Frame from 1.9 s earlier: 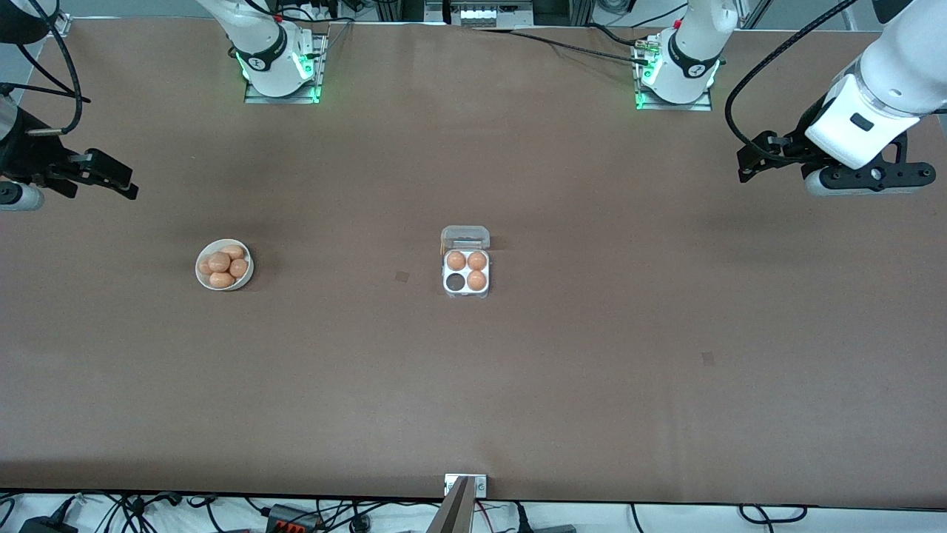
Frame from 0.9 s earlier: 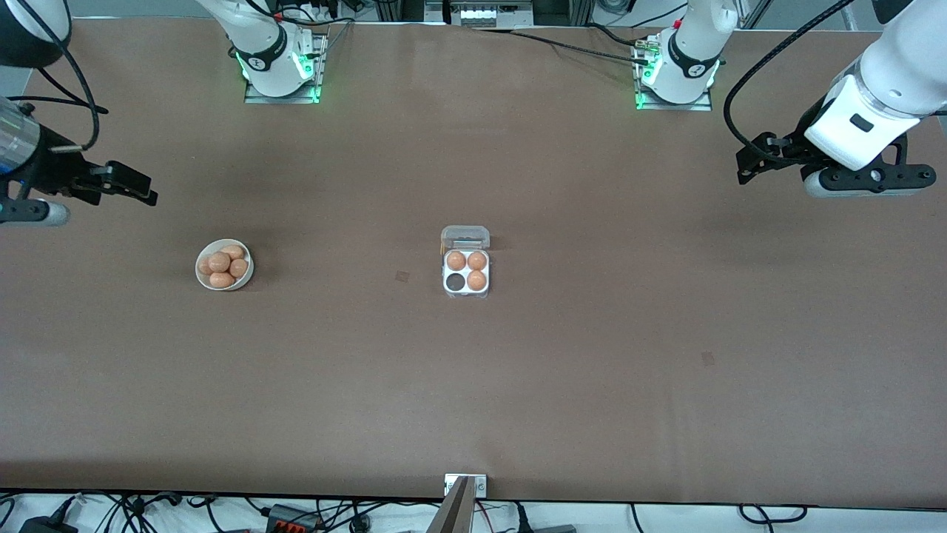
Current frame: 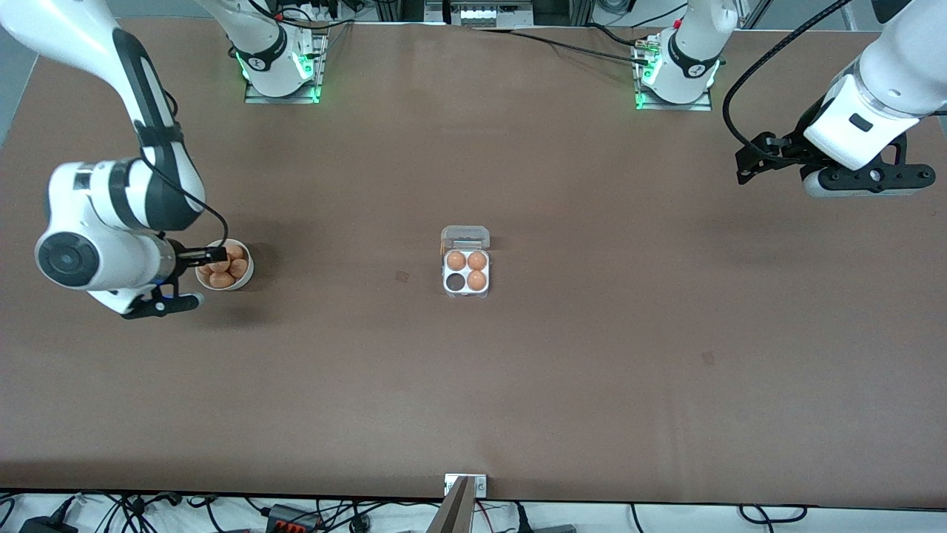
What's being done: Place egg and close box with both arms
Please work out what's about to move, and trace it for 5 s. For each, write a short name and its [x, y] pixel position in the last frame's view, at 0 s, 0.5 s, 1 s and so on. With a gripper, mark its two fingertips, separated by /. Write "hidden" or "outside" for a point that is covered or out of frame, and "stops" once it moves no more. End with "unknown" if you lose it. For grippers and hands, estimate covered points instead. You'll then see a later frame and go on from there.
brown egg: [219, 262] [219, 262] [219, 262] [219, 262] [221, 267] [223, 272] [322, 283] [402, 282] [440, 277] [451, 277] [454, 278]
robot's left gripper: [742, 178]/[800, 176] [742, 178]/[800, 176] [741, 178]/[799, 176] [737, 177]/[796, 176] [737, 177]/[795, 176] [732, 176]/[790, 175] [728, 174]/[787, 175] stops
robot's right gripper: [173, 263]/[218, 257] [186, 266]/[228, 258] [194, 265]/[231, 257] [208, 263]/[229, 258] [191, 262]/[213, 257] [205, 270]/[230, 263] [299, 293]/[324, 288] [396, 280]/[418, 283] [431, 274]/[451, 280] [442, 268]/[460, 274] [444, 273]/[463, 280]

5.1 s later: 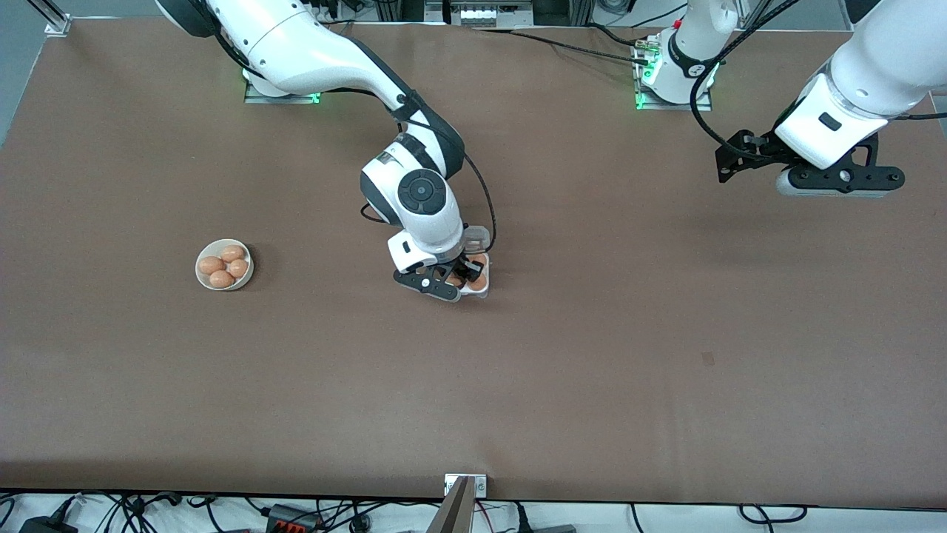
robot's left gripper: [723, 177]/[781, 178] [723, 177]/[782, 178] [723, 177]/[782, 177] [723, 177]/[782, 177] [719, 173]/[777, 174] [710, 169]/[728, 171] [645, 171]/[645, 171] [567, 185]/[568, 185] [518, 193]/[519, 193] [493, 198]/[493, 198] [476, 209]/[476, 209]
robot's right gripper: [444, 274]/[463, 280] [443, 275]/[462, 281] [441, 275]/[462, 282] [431, 273]/[468, 286] [373, 280]/[416, 294] [226, 271]/[279, 278] [97, 229]/[150, 228] [51, 182]/[105, 183] [55, 176]/[109, 176] [59, 182]/[114, 182] [67, 185]/[123, 183]

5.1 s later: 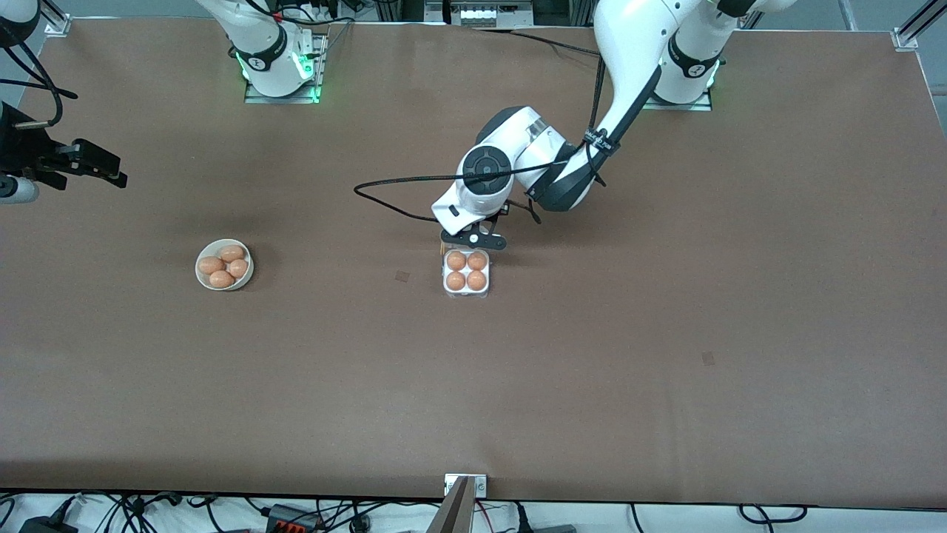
robot's left gripper: [475, 211]/[475, 211] [471, 220]/[472, 220] [469, 225]/[470, 225] [469, 233]/[469, 233] [468, 240]/[468, 240] [467, 240]/[468, 240] [483, 249]/[493, 249] [524, 246]/[560, 247] [590, 226]/[643, 225] [660, 200]/[716, 200] [712, 191]/[768, 189]

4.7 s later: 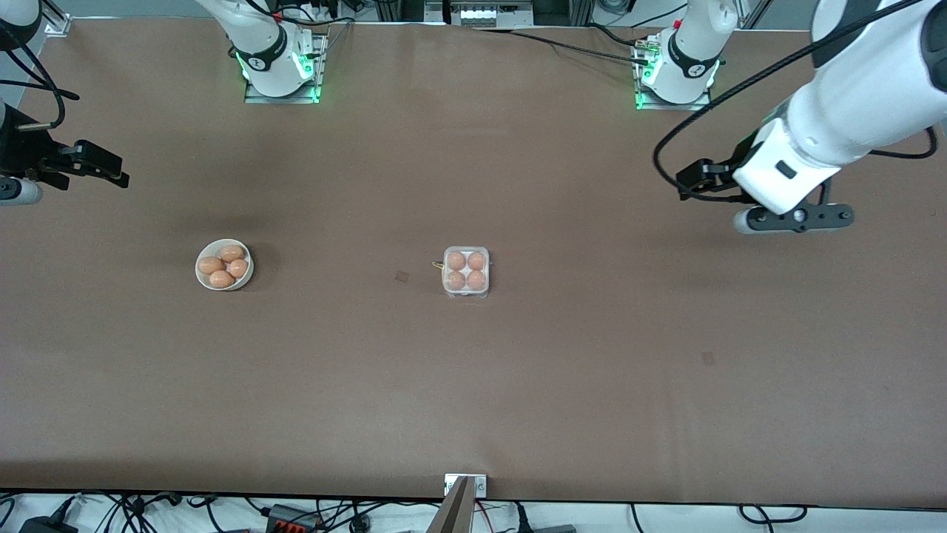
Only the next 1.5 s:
robot's left gripper: [681, 194]/[738, 192] [723, 191]/[778, 188] [743, 192]/[801, 190] unknown

